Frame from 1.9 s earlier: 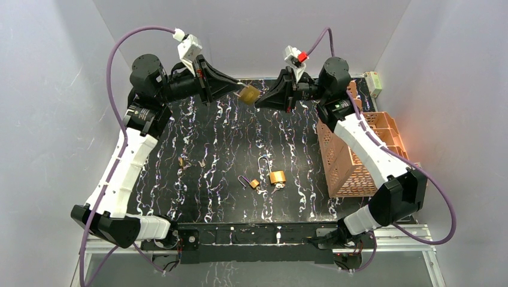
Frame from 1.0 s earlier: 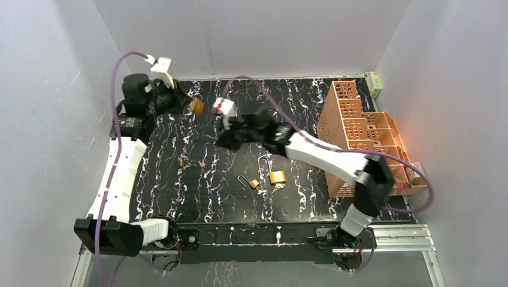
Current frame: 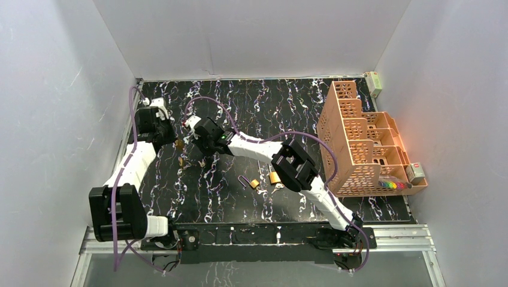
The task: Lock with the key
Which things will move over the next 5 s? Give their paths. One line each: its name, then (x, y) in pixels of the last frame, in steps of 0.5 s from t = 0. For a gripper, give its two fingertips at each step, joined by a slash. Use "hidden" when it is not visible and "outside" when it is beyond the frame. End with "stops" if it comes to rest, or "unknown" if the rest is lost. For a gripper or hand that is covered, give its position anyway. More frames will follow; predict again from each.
small long-shackle brass padlock: (250, 182) (250, 182) (250, 182) (250, 182) (250, 182) (250, 182) (248, 183) (244, 171) (239, 137) (237, 134) (239, 132)
robot's left gripper: (173, 136)/(174, 135) (173, 138)/(174, 138) (177, 140)/(178, 140) (174, 138)/(179, 138) (169, 131)/(182, 129) (161, 118)/(181, 115) (170, 112)/(193, 111) (216, 110)/(219, 118) (235, 119)/(231, 128) (236, 122)/(232, 129) (234, 122)/(234, 123)
robot's right gripper: (203, 152)/(203, 152) (200, 154)/(208, 148) (217, 140)/(231, 128) (247, 178)/(262, 164) (250, 192)/(263, 181) (247, 190)/(257, 181) (248, 188)/(253, 183) (247, 151)/(250, 148) (239, 139)/(240, 136) (238, 135)/(238, 131) (240, 131)/(243, 123)

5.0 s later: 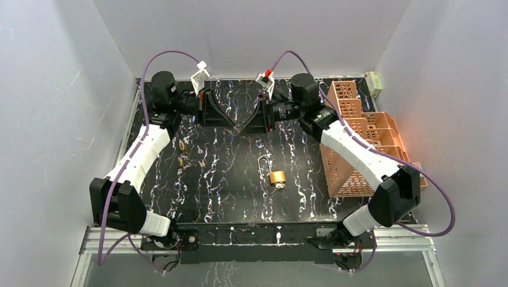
small long-shackle brass padlock: (239, 132) (242, 103) (239, 93) (236, 89) (234, 90) (241, 97) (243, 100) (245, 99) (247, 96) (245, 93) hidden
robot's left gripper: (234, 125)/(234, 126) (236, 96)/(236, 96) (231, 82)/(232, 82) (230, 82)/(230, 83) (228, 81)/(228, 103) (227, 91)/(225, 103) (232, 93)/(230, 101) (233, 98)/(233, 99) (237, 98)/(237, 99) (238, 98)/(238, 99) (248, 90)/(245, 100)
robot's right gripper: (240, 133)/(240, 130) (254, 124)/(261, 105) (246, 107)/(253, 89) (238, 91)/(239, 85) (253, 80)/(253, 80) (254, 94)/(254, 93) (250, 97)/(249, 97) (249, 98)/(249, 97) (251, 96)/(250, 95) (248, 93)/(247, 92) (235, 94)/(235, 94)

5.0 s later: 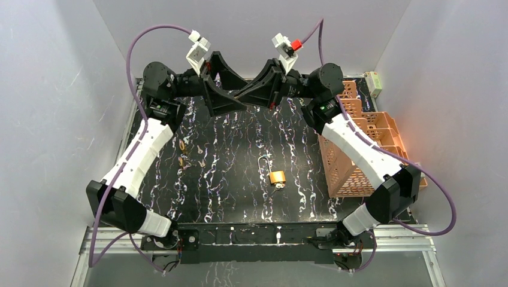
small long-shackle brass padlock: hidden (246, 90) (246, 90) (246, 90) (247, 87) (248, 86) (255, 82) (256, 81) (255, 82) stops
robot's left gripper: (252, 86)/(248, 105) (223, 74)/(223, 95) (234, 86)/(233, 99) (242, 94)/(242, 95) (242, 92)/(242, 93) (242, 92)/(242, 93) (228, 83)/(227, 99) (235, 79)/(234, 93) (239, 80)/(239, 86) (242, 83)/(242, 84) (241, 80)/(241, 81)
robot's right gripper: (234, 99)/(234, 98) (249, 86)/(249, 86) (250, 85)/(250, 84) (250, 85)/(250, 84) (250, 88)/(249, 83) (249, 88)/(249, 87) (261, 80)/(261, 79) (259, 82)/(259, 81) (258, 83)/(258, 82) (257, 82)/(257, 81) (251, 80)/(250, 78)

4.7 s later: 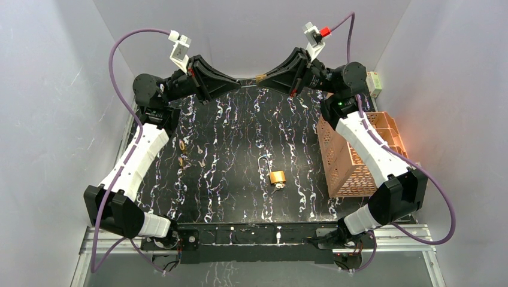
small long-shackle brass padlock: (254, 82) (250, 77) (248, 75) (257, 77) (261, 79) (240, 72) (220, 75) (202, 100) (185, 126) stops
small padlock's silver key: hidden hidden hidden (277, 79) (276, 80) (287, 79) (294, 78) hidden hidden hidden (199, 124)
robot's left gripper: (242, 83)/(242, 84) (241, 80)/(241, 81) (239, 74)/(240, 75) (251, 79)/(251, 80) (250, 80)/(251, 81) (243, 79)/(243, 80) (206, 73)/(207, 73) (181, 107)/(182, 107) (182, 128)/(184, 128) stops
robot's right gripper: (257, 82)/(257, 81) (250, 79)/(250, 78) (247, 75)/(247, 74) (248, 99)/(249, 89) (269, 94)/(271, 84) (270, 88)/(270, 88) (270, 95)/(270, 95) (227, 130)/(227, 130) (200, 129)/(200, 129) (195, 136)/(197, 135) (200, 134)/(214, 128)

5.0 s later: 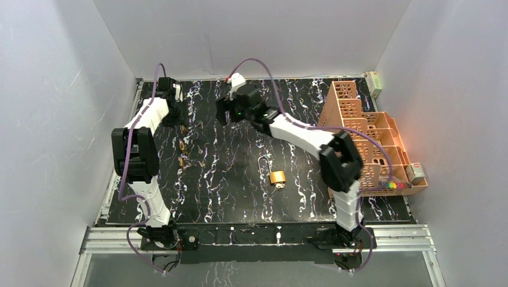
large long-shackle brass padlock: (274, 173) (274, 173) (274, 173) (274, 173) (268, 172) (253, 165) (255, 145) (255, 126) (251, 119) (249, 117) (249, 112)
robot's left gripper: (174, 127)/(184, 126) (170, 114)/(192, 112) (173, 98)/(196, 96) (175, 98)/(198, 96) (187, 96)/(207, 96) (240, 120)/(242, 126) (233, 113)/(230, 123) (234, 104)/(230, 115) (240, 106)/(235, 114) (238, 111)/(237, 113) (238, 103)/(238, 104)
robot's right gripper: (216, 117)/(233, 109) (265, 168)/(286, 163) (267, 181)/(288, 177) (266, 183)/(283, 180) (266, 181)/(279, 179) (251, 174)/(259, 166) (265, 142)/(271, 137) (261, 124)/(266, 120) (260, 121)/(264, 117) (259, 118)/(263, 114) (257, 109)/(263, 100)

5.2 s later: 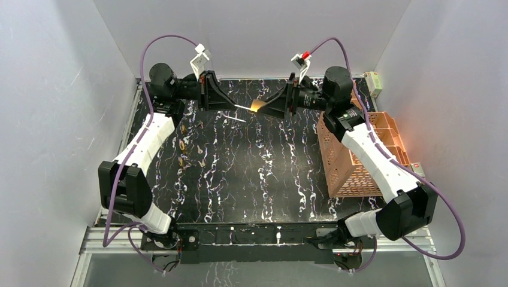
large long-shackle brass padlock: (249, 110) (247, 103) (244, 96) (243, 91) (243, 90) (243, 90) (243, 89) (243, 88) (243, 87) (243, 84) (255, 90)
robot's left gripper: (237, 106)/(237, 106) (238, 82)/(238, 83) (237, 76)/(237, 78) (237, 74)/(237, 75) (236, 72)/(236, 73) (235, 72)/(235, 73) (235, 72)/(235, 73) (235, 72)/(235, 73) (235, 72)/(235, 73) (234, 64)/(232, 84) (235, 88)/(231, 101)
robot's right gripper: (257, 110)/(263, 103) (266, 113)/(276, 88) (249, 112)/(255, 90) (242, 107)/(246, 88) (238, 105)/(242, 89) (237, 100)/(240, 87) (234, 94)/(236, 85) (234, 95)/(237, 82) (239, 88)/(240, 84) (243, 79)/(243, 76) (260, 94)/(259, 91)

